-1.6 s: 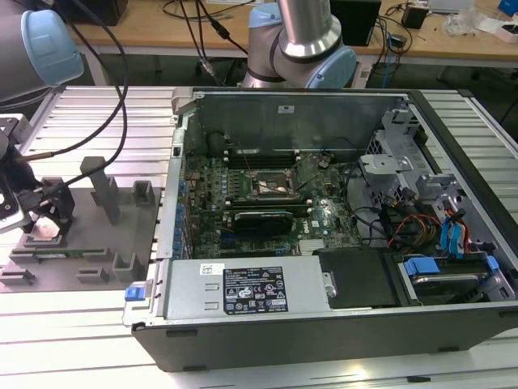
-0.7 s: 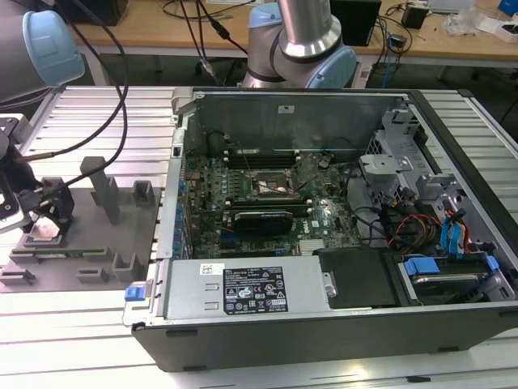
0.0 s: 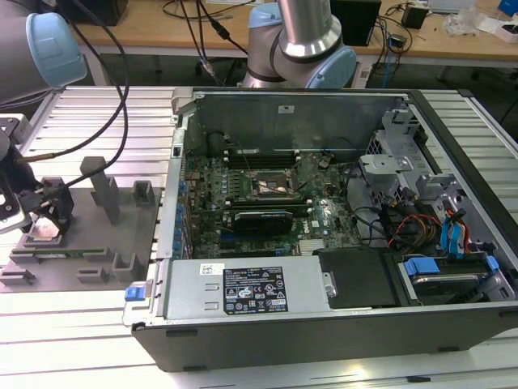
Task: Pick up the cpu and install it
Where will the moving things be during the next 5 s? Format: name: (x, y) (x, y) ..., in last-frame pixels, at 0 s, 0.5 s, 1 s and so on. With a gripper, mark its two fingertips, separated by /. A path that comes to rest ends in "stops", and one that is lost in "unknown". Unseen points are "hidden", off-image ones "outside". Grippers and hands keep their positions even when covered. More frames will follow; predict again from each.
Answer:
square silver CPU: (47, 229) (47, 229) (47, 229) (47, 229) (46, 228) (46, 227) (44, 225) (41, 222) (38, 219) (36, 217) (31, 212)
gripper: (65, 229)/(31, 229) (65, 229)/(31, 229) (66, 229)/(32, 229) (67, 229)/(32, 229) (64, 230)/(37, 230) (64, 229)/(36, 229) (61, 226)/(34, 226) (59, 223)/(31, 223) (57, 220)/(28, 220) (55, 217)/(26, 217) (52, 213)/(22, 213)

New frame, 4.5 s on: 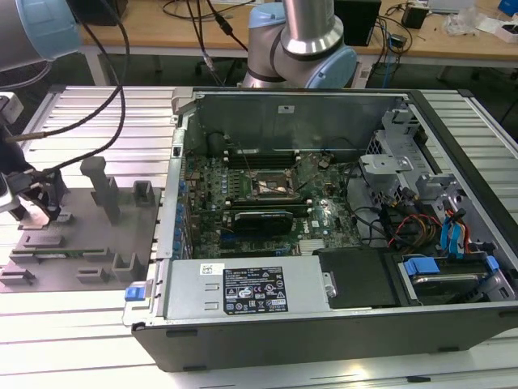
square silver CPU: (36, 217) (31, 212) (27, 207) (22, 201) (17, 195) (13, 189) (8, 182) (3, 176) (1, 167) (0, 162) hidden
gripper: (55, 217)/(26, 217) (52, 213)/(22, 213) (47, 206)/(17, 206) (44, 201)/(13, 201) (39, 194)/(8, 195) (36, 189)/(4, 189) (31, 182)/outside (27, 177)/outside (21, 168)/outside (17, 162)/outside (13, 156)/outside

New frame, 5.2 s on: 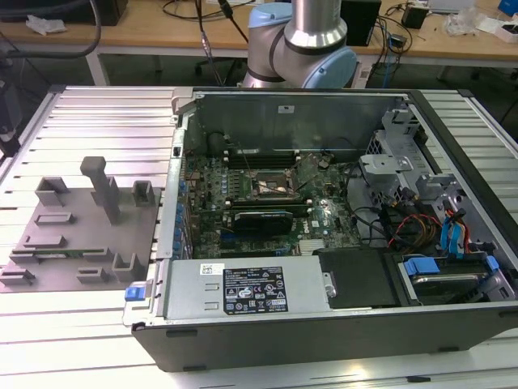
gripper: (12, 153)/outside (7, 146)/outside (1, 137)/outside outside outside outside outside outside outside outside (5, 112)/outside

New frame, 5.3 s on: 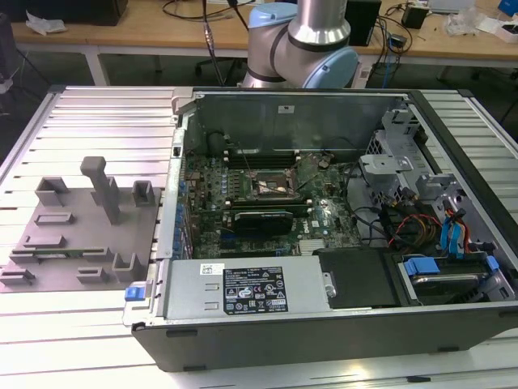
square silver CPU: hidden hidden (0, 109) (3, 109) (8, 109) (18, 109) (26, 109) (34, 109) (44, 109) (54, 109) (64, 109)
gripper: (9, 112)/outside (16, 112)/outside (24, 112)/outside (31, 112)/outside (38, 112)/outside (48, 112)/(8, 111) (55, 112)/(15, 112) (63, 112)/(24, 112) (73, 112)/(33, 112) (83, 112)/(44, 112) (92, 112)/(53, 112)

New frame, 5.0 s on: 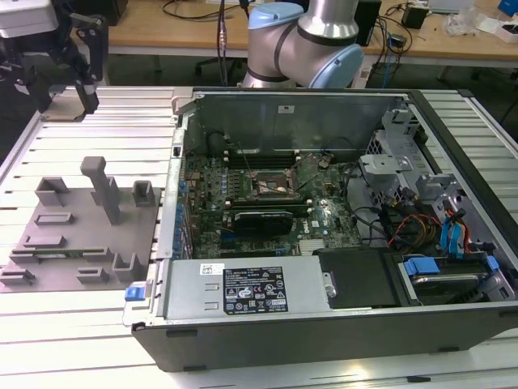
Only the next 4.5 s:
square silver CPU: (64, 109) (79, 109) (93, 109) (107, 109) (121, 109) (136, 109) (146, 109) (156, 109) (166, 109) (175, 109)
gripper: (92, 112)/(53, 112) (106, 112)/(67, 112) (121, 112)/(82, 112) (135, 112)/(97, 112) (145, 112)/(107, 112) (160, 112)/(122, 112) (168, 112)/(130, 112) (175, 112)/(138, 112) (187, 112)/(149, 112) (197, 112)/(160, 112)

